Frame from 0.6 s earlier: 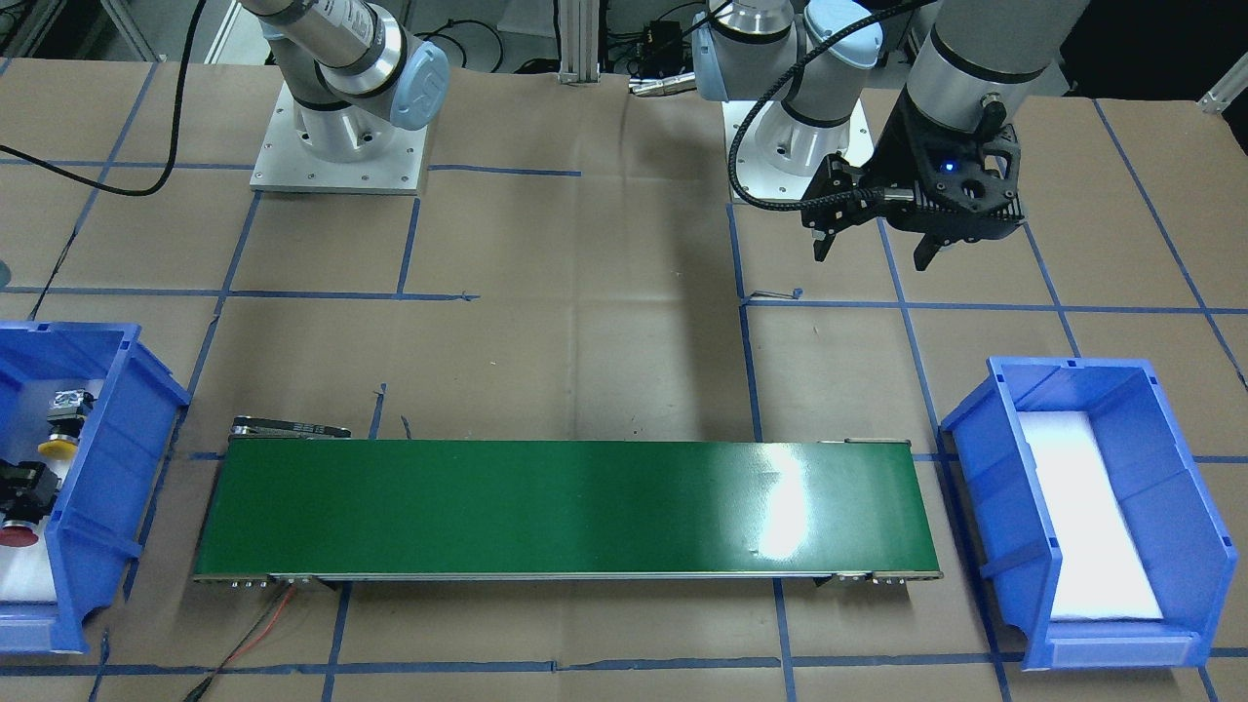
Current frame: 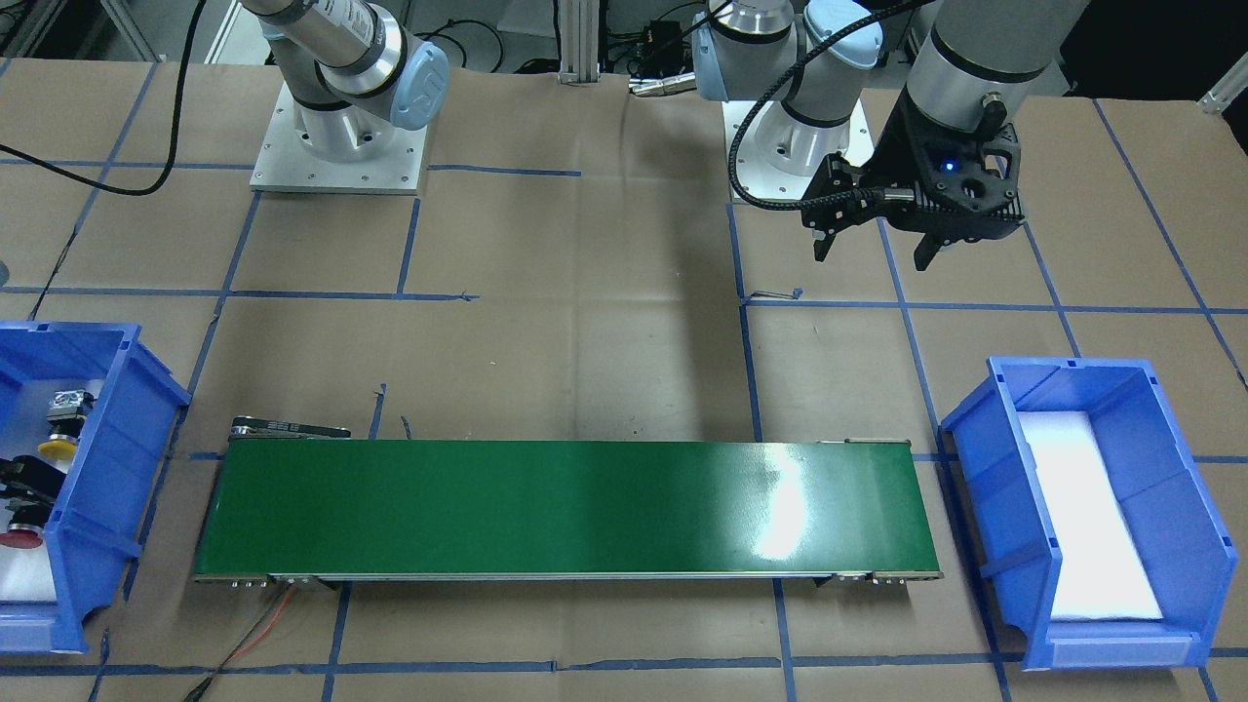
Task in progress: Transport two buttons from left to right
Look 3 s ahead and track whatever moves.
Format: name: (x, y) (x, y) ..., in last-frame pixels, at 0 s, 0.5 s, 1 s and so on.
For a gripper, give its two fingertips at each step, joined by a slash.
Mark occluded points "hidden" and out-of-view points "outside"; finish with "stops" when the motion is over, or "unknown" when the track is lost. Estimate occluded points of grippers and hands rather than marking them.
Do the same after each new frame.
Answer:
robot's right gripper: (53, 503)/outside (9, 466)/outside (83, 389)/outside (288, 314)/(190, 300) (398, 278)/(302, 269) stops

